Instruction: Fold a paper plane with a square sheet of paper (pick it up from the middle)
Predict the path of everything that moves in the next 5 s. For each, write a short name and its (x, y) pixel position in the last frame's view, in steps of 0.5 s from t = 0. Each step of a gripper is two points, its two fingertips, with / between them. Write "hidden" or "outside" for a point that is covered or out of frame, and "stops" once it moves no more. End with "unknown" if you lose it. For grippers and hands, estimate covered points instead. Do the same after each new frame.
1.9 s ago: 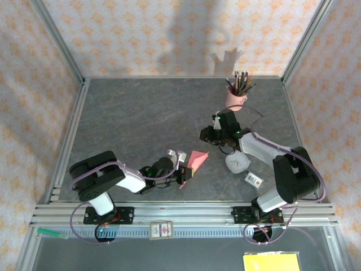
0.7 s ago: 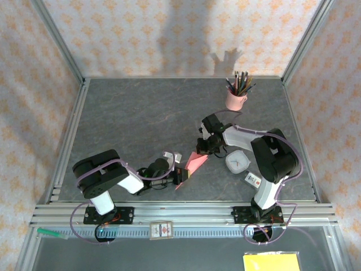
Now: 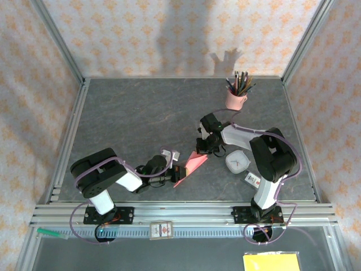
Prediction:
robot's right gripper: (199, 153)/(200, 153) (198, 152)/(200, 152) (201, 140)/(204, 140) (199, 146)/(201, 146) (190, 161)/(191, 161) (191, 160)/(191, 160) stops

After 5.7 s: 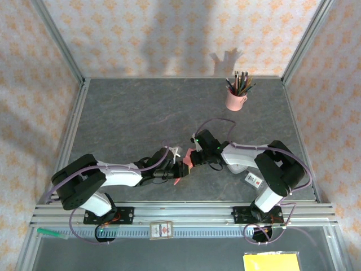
robot's left gripper: (188, 170)/(190, 170) (186, 170)/(187, 170) (182, 164)/(186, 164) (181, 169)/(184, 169) (185, 171)/(186, 171) (186, 171)/(187, 171) (184, 170)/(187, 170) (184, 168)/(187, 168) (190, 171)/(192, 172) (187, 170)/(189, 170) (184, 172)/(186, 172)

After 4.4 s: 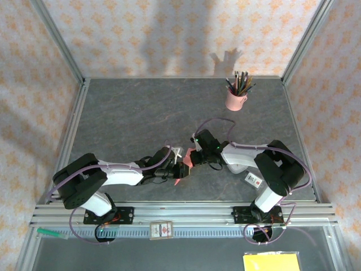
robot's left gripper: (188, 170)/(190, 170) (185, 171)/(187, 171) (183, 172)/(185, 172) (182, 173)/(183, 173) (189, 171)/(191, 172) (185, 172)/(187, 172) (183, 173)/(185, 173) stops
robot's right gripper: (193, 158)/(193, 158) (193, 159)/(193, 159) (193, 158)/(193, 158) (193, 158)/(193, 158) (193, 158)/(193, 158) (193, 158)/(193, 158) (193, 158)/(193, 158) (192, 158)/(192, 158) (187, 153)/(187, 153) (190, 159)/(190, 159) (188, 164)/(189, 164)

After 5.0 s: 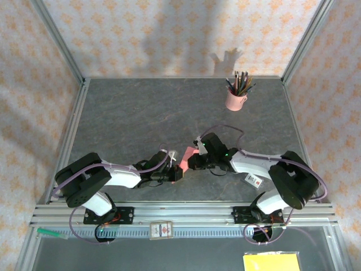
robot's left gripper: (182, 174)/(183, 174) (182, 174)/(183, 174) (182, 174)/(183, 174) (183, 174)/(183, 174) (182, 174)/(183, 174) (182, 174)/(183, 174) (182, 174)/(182, 174) (182, 174)/(182, 174) (182, 174)/(182, 174) (177, 178)/(177, 178) (174, 186)/(174, 186)
robot's right gripper: (188, 164)/(188, 164) (184, 166)/(184, 166) (183, 166)/(183, 166) (184, 164)/(184, 164) (188, 161)/(188, 161) (195, 154)/(195, 154) (205, 144)/(205, 144) (191, 148)/(191, 148) (188, 161)/(188, 161) stops

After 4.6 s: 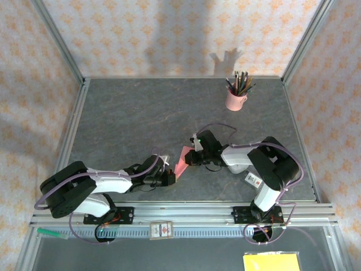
pink folded paper: (184, 160) (185, 158) (185, 157) (185, 156) (185, 156) (184, 156) (184, 154) (183, 153) (182, 153) (181, 154) (178, 152)
robot's left gripper: (176, 179)/(176, 179) (174, 186)/(174, 186) (161, 168)/(164, 167) (153, 159)/(160, 157) (156, 159)/(163, 157) (156, 160)/(164, 158) (157, 161)/(165, 159) (164, 159)/(171, 157) (175, 158)/(181, 156) (176, 157)/(181, 155) (180, 156)/(181, 156)
robot's right gripper: (186, 161)/(186, 161) (185, 160)/(185, 160) (184, 157)/(186, 157) (180, 153)/(192, 151) (179, 156)/(193, 155) (181, 154)/(194, 153) (189, 154)/(196, 154) (191, 152)/(191, 152) (187, 153)/(187, 153) stops

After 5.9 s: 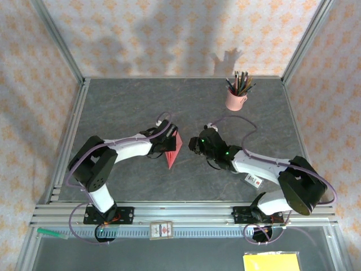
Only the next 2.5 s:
robot's left gripper: (170, 144)/(170, 144) (169, 145)/(174, 145) (166, 142)/(176, 142) (143, 120)/(162, 117) (95, 135)/(115, 127) (94, 134)/(113, 127)
robot's right gripper: (192, 142)/(198, 144) (191, 143)/(198, 145) (194, 143)/(201, 145) (221, 115)/(240, 121) (248, 130)/(267, 137) (250, 127)/(268, 134)

